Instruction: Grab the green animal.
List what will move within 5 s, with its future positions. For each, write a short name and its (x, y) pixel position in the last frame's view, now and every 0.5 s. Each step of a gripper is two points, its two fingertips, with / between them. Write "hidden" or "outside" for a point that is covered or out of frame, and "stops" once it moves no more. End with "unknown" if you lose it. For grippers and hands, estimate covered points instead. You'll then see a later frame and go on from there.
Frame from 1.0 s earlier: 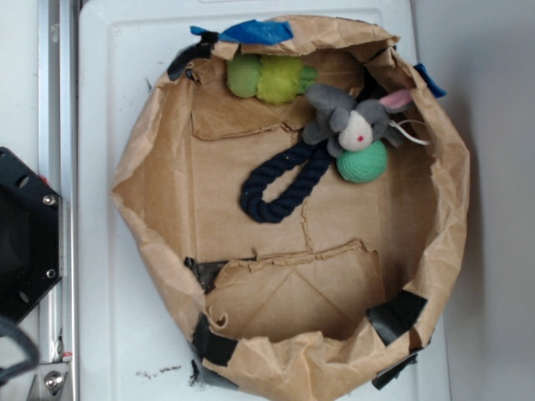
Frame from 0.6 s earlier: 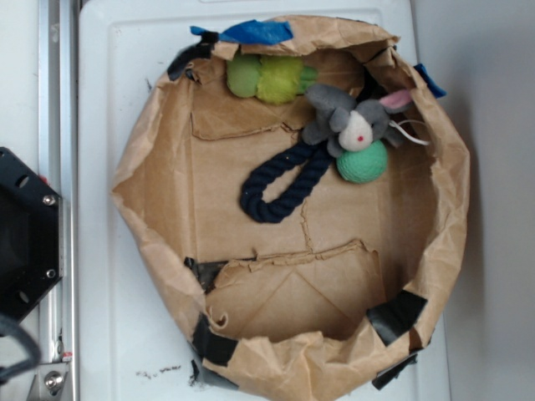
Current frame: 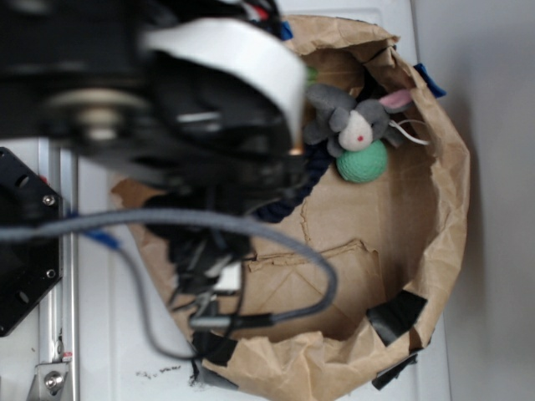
gray plush mouse: (353, 119) (353, 119) (352, 119) (350, 120) (348, 120) (347, 121) (346, 121) (348, 118) (349, 119) (346, 119) (337, 119)
robot's right gripper: (223, 170)/(215, 281) (269, 165)/(254, 250) (280, 143)/(269, 220) (285, 82)/(274, 163) (294, 64)/(281, 144) (284, 81)/(269, 153) (293, 84)/(283, 144) (294, 98)/(289, 126) (280, 98)/(276, 118) (273, 82)/(266, 116) (280, 51)/(268, 121)

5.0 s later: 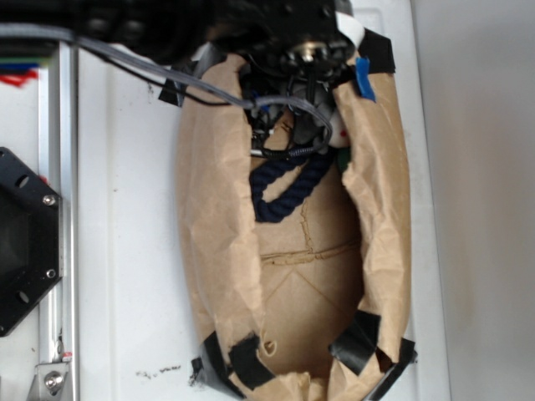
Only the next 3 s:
green plush animal: hidden hidden hidden hidden (246, 125) (260, 203) (280, 235)
robot's right gripper: (280, 51)/(268, 121) (288, 56)/(275, 126) (288, 65)/(279, 115) (287, 70)/(279, 114) (254, 114)/(242, 163) (268, 192)/(252, 249) (292, 209)/(278, 270)

